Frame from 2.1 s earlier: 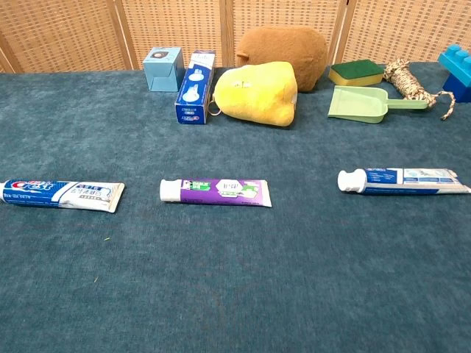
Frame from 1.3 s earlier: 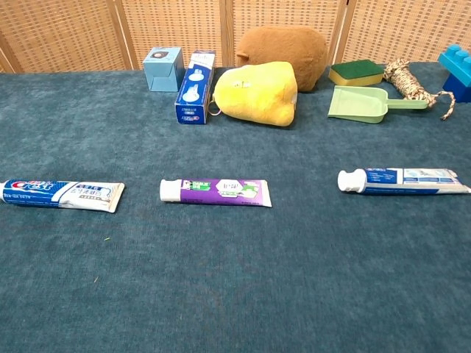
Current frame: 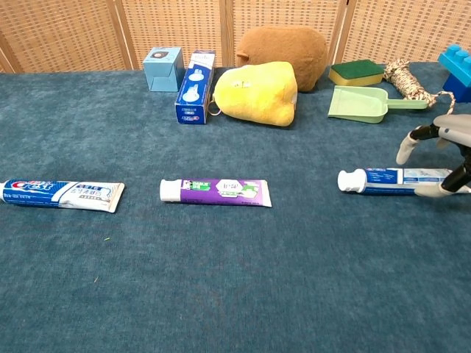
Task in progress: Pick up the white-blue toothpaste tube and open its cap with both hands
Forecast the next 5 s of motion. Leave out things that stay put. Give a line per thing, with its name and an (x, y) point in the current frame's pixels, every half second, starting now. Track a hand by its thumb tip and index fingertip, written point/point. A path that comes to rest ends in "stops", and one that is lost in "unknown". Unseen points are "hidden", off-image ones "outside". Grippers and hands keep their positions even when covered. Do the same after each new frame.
white-blue toothpaste tube: (403, 181) (403, 181) (399, 181) (400, 175) (403, 161) (401, 144) (394, 136) (385, 137) (368, 134) (356, 141) (348, 138)
left robot hand: outside outside outside outside outside (24, 123)/(66, 76) (103, 118)/(141, 78) (169, 111)/(204, 76) (220, 114)/(254, 74) (233, 126)/(273, 82) (241, 131)/(274, 95)
right robot hand: (416, 190)/(400, 162) (419, 199)/(400, 169) (411, 193)/(397, 169) (410, 184)/(403, 161) (414, 170)/(411, 147) (417, 152)/(414, 131) (412, 145)/(408, 124) (401, 145)/(397, 123) (379, 140)/(374, 120) (365, 146)/(358, 125) (356, 142)/(348, 123)

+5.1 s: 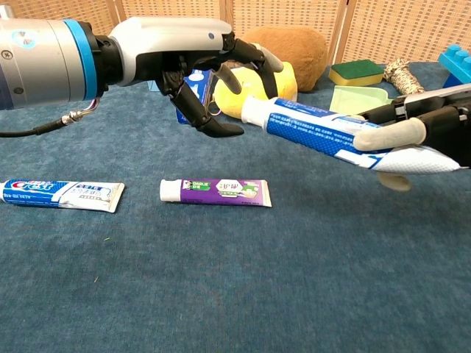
white-blue toothpaste tube: (346, 137) (344, 140) (344, 142) (347, 142) (349, 139) (355, 140) (359, 140) (354, 132) (350, 125) (352, 117) (352, 115)
left robot hand: (243, 132)/(273, 98) (246, 130)/(271, 101) (249, 131)/(267, 103) (249, 130)/(262, 105) (251, 129)/(262, 103) (245, 125)/(255, 104) (239, 122)/(250, 105) (237, 124)/(258, 102) (246, 123)/(269, 97) (250, 119)/(267, 91) (252, 116)/(268, 88)
right robot hand: (354, 141)/(347, 122) (353, 146)/(345, 126) (352, 148)/(346, 128) (355, 146)/(350, 128) (357, 142)/(352, 125) (363, 141)/(361, 125) (367, 139)/(368, 124) (361, 131)/(363, 117) (358, 125)/(359, 110) (359, 117)/(361, 105) (359, 115)/(362, 104)

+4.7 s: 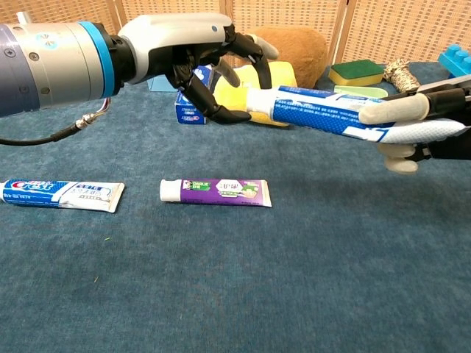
white-blue toothpaste tube: (352, 115) (352, 115) (352, 115) (355, 113) (356, 111) (359, 107) (359, 102) (373, 104) (390, 119) (400, 144) (403, 153)
left robot hand: (250, 117)/(266, 89) (252, 115)/(269, 88) (255, 115)/(263, 89) (252, 114)/(260, 88) (248, 113)/(248, 86) (254, 113)/(249, 90) (248, 113)/(254, 93) (213, 75)/(230, 50) (61, 21)/(77, 8) outside outside
right robot hand: (360, 115)/(362, 104) (359, 115)/(362, 104) (361, 115)/(363, 104) (363, 113)/(366, 102) (366, 111)/(369, 101) (367, 107)/(371, 98) (364, 102)/(369, 92) (380, 104)/(383, 94) (399, 120)/(407, 105) (407, 146)/(416, 128) (408, 158)/(415, 137)

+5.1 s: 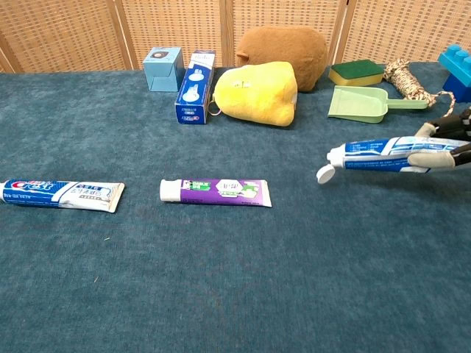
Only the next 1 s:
white-blue toothpaste tube: (403, 154) (390, 175) (385, 183)
right robot hand: (408, 160)/(414, 138) (452, 131)/(446, 97) outside

